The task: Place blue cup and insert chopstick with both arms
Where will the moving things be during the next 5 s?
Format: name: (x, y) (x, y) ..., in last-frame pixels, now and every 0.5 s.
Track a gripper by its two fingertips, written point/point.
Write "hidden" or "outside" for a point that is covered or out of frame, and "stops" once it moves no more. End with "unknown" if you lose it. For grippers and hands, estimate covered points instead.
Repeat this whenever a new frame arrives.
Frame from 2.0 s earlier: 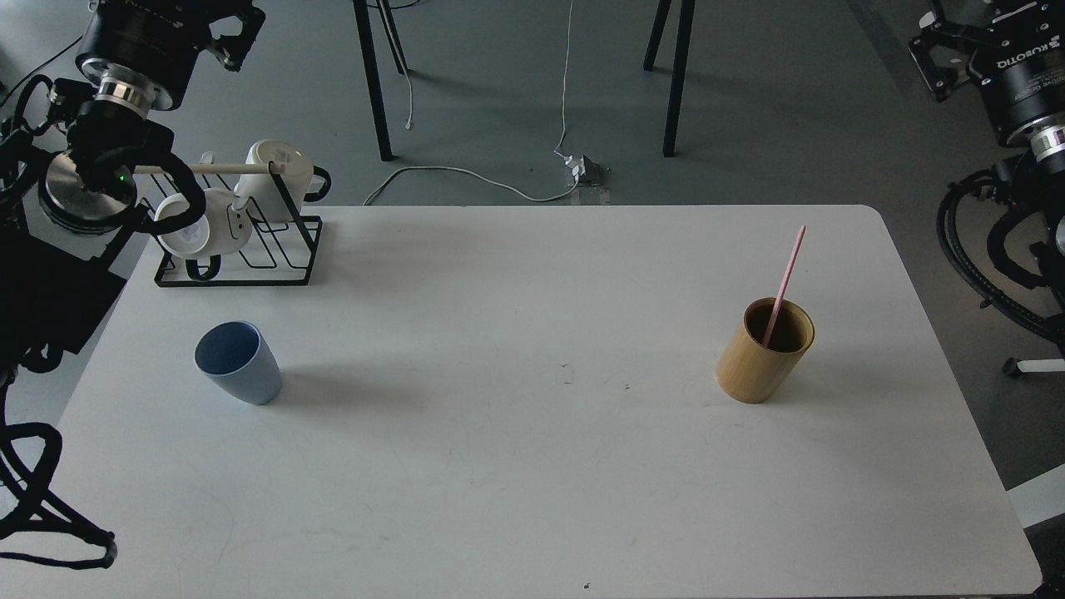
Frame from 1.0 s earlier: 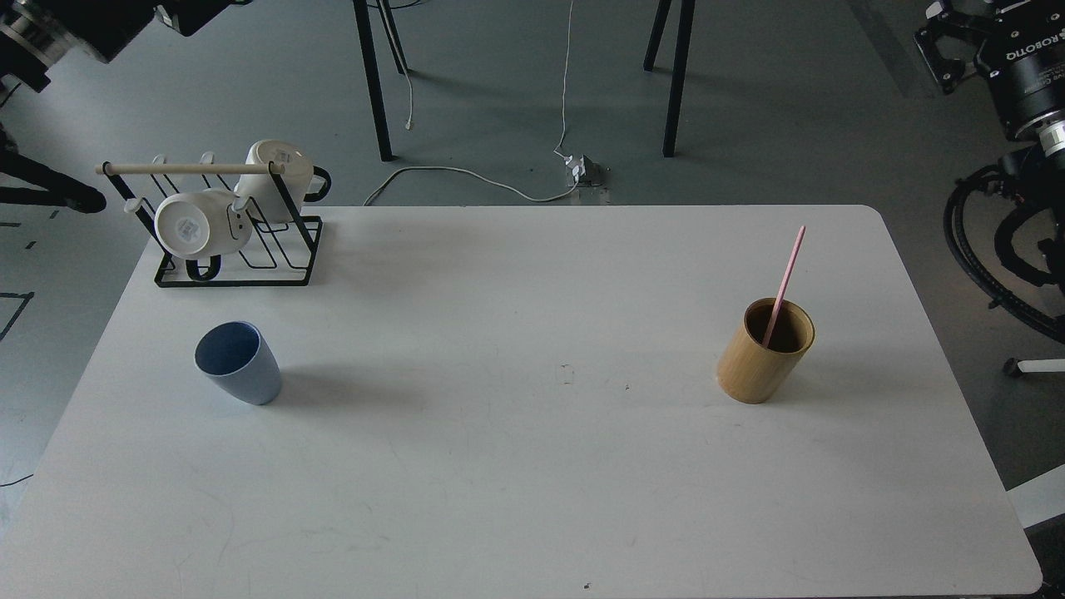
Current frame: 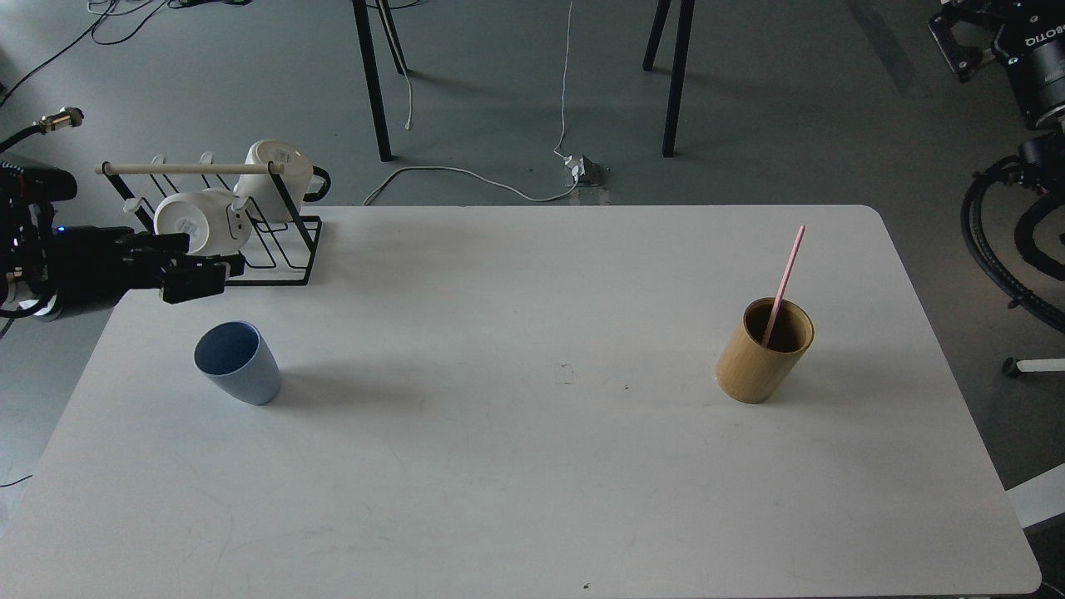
blue cup: (238, 363) (238, 363) (239, 363) (269, 346) (342, 332) (463, 332) (533, 345) (555, 360) (566, 366) stops
robot's left gripper: (241, 254)/(190, 234) (224, 326)/(178, 311) (218, 344)/(201, 337) (228, 340)/(226, 340) (311, 294)/(310, 293) (467, 285)/(466, 283) (517, 318)/(515, 316) (555, 333)/(553, 330) (552, 332)/(548, 327) (550, 336)/(545, 329) (571, 317)/(541, 288)

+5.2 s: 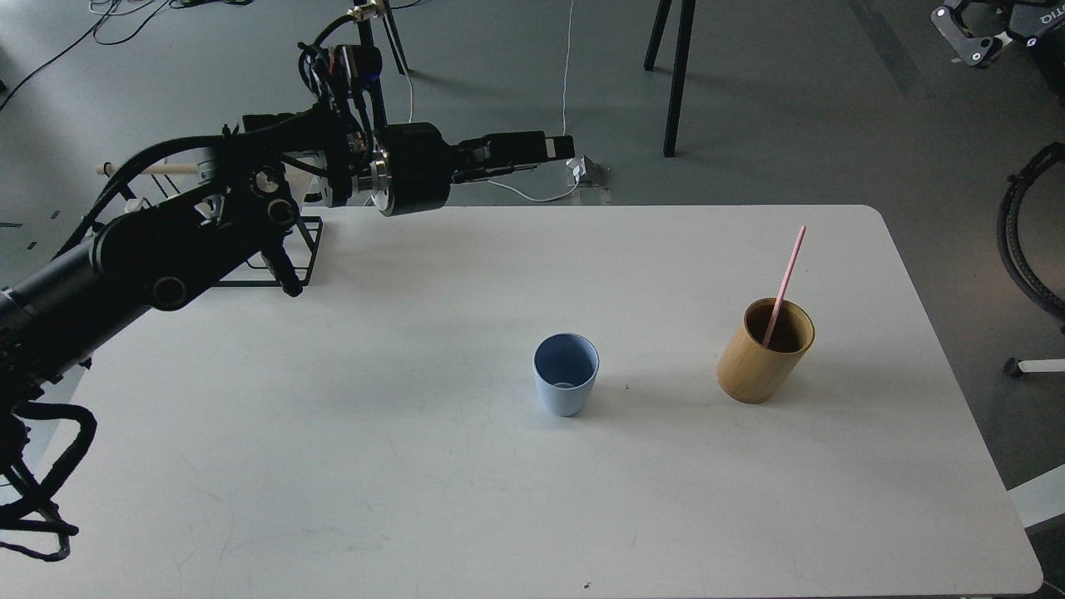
pink chopstick: (779, 303) (779, 303) (779, 303) (779, 303) (786, 298) (790, 226) (787, 97) (595, 213) (571, 281) (566, 313) (562, 329)
robot's left gripper: (572, 171)/(522, 176) outside/(388, 44) (225, 10)/(301, 72) outside/(278, 59) outside/(262, 49) outside/(260, 28) outside/(242, 21) stops
robot's right gripper: outside outside/(914, 38) (850, 178)/(899, 191) (764, 260)/(796, 263) (772, 282)/(775, 282) (797, 250)/(797, 250) (791, 65)/(792, 64) (585, 185)/(585, 185) (576, 258)/(577, 258) (562, 292)/(570, 290) (554, 279)/(590, 269)

